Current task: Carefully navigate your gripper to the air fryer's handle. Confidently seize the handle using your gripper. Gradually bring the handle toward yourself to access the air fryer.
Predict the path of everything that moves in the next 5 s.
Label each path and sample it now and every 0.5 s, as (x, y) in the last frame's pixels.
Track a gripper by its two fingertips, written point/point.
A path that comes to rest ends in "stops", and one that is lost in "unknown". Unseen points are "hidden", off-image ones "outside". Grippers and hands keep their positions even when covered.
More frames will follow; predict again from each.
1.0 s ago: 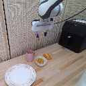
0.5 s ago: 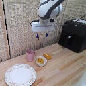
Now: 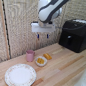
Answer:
gripper: (47, 37)/(39, 37) (51, 38)/(43, 38) (54, 38)/(47, 37) (57, 38)/(51, 36) (62, 37)/(56, 36) (65, 37)/(60, 35) (68, 38)/(63, 36) (70, 40)/(65, 38) (71, 40)/(66, 38) (71, 42)/(65, 40) (70, 42)/(66, 40)

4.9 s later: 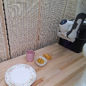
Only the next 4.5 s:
black air fryer basket: (74, 40) (74, 40) (72, 41) (71, 41) (70, 42) (69, 43) (68, 43) (67, 44) (66, 45) (65, 46)
gripper: (70, 42)/(66, 40) (69, 42)/(67, 41) (68, 43)/(65, 42) (66, 43)/(64, 43) (65, 44)/(62, 43) (64, 44)/(61, 43) (63, 44)/(61, 43) (62, 45)/(59, 44) (60, 46)/(57, 45) (60, 45)/(56, 43)

